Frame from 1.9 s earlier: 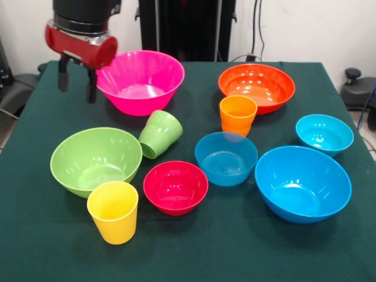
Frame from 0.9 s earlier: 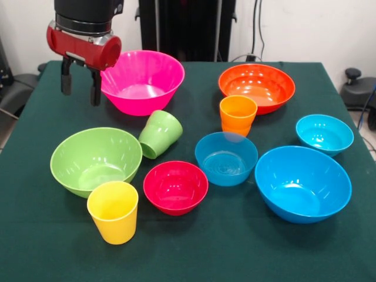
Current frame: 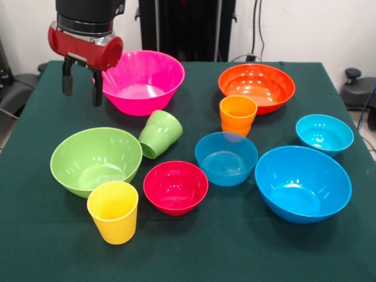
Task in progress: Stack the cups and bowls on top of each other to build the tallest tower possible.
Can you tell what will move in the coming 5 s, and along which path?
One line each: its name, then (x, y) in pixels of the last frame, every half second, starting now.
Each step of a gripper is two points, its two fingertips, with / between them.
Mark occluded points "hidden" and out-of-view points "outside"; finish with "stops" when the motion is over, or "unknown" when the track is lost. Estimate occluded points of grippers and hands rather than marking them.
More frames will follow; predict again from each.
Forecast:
gripper: (95, 106)/(75, 98) (102, 106)/(81, 98) (128, 100)/(105, 93) (152, 95)/(130, 89) (159, 93)/(136, 86) (189, 82)/(166, 75) (222, 62)/(199, 55) (218, 56)/(195, 48) (211, 56)/(189, 47) (203, 75)/(182, 67) (201, 91)/(181, 82)

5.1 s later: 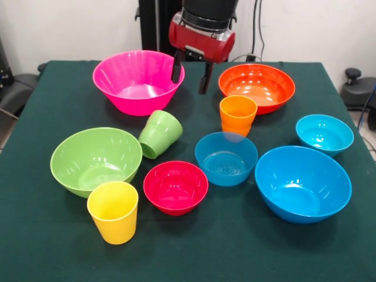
gripper: (201, 92)/(181, 84) (200, 94)/(181, 85) (211, 72)/(191, 64) (223, 45)/(201, 36) (251, 36)/(228, 29) (269, 34)/(246, 27) (258, 38)/(236, 31) (242, 46)/(221, 38) (221, 58)/(202, 49) (219, 65)/(200, 56) (224, 71)/(204, 62)

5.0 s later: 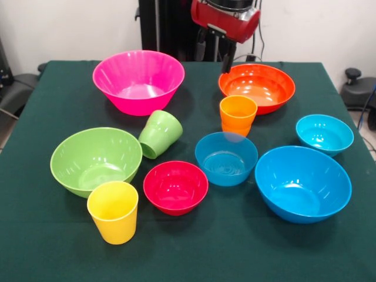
gripper: (224, 71)/(204, 62) (234, 71)/(214, 62) (244, 78)/(224, 69) (238, 86)/(219, 77) (226, 107)/(206, 97) (218, 119)/(198, 109) (217, 120)/(197, 110) (228, 108)/(206, 98) (254, 81)/(231, 72) (254, 65)/(231, 56) (251, 64)/(229, 54)

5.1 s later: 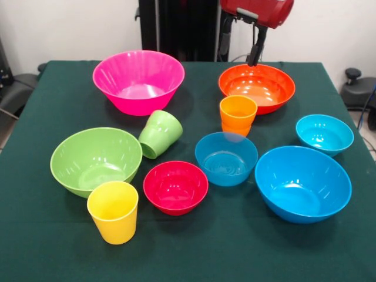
gripper: (250, 64)/(228, 55) (245, 69)/(224, 60) (241, 77)/(221, 67) (238, 84)/(217, 75) (234, 91)/(214, 82) (226, 101)/(208, 91) (219, 109)/(201, 98) (213, 110)/(195, 99) (215, 104)/(197, 94) (240, 72)/(220, 62) (242, 62)/(221, 53)

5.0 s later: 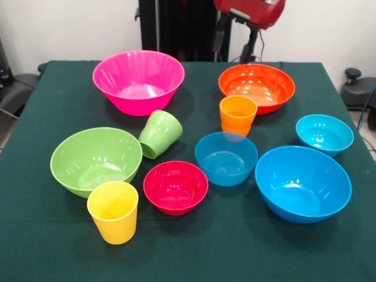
gripper: (241, 60)/(220, 51) (219, 35)/(200, 26) (218, 23)/(200, 14) (225, 30)/(206, 21) (222, 52)/(204, 43) (213, 76)/(196, 66) (209, 86)/(192, 76) (203, 92)/(187, 82) (199, 95)/(183, 85) (212, 90)/(195, 80) (231, 24)/(213, 15)

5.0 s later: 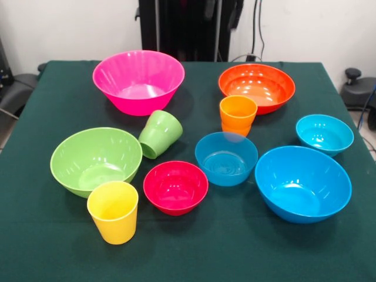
gripper: (229, 31)/(211, 22) outside outside outside outside outside outside outside (196, 9)/(178, 3) (183, 44)/(166, 37) (182, 64)/(164, 57)

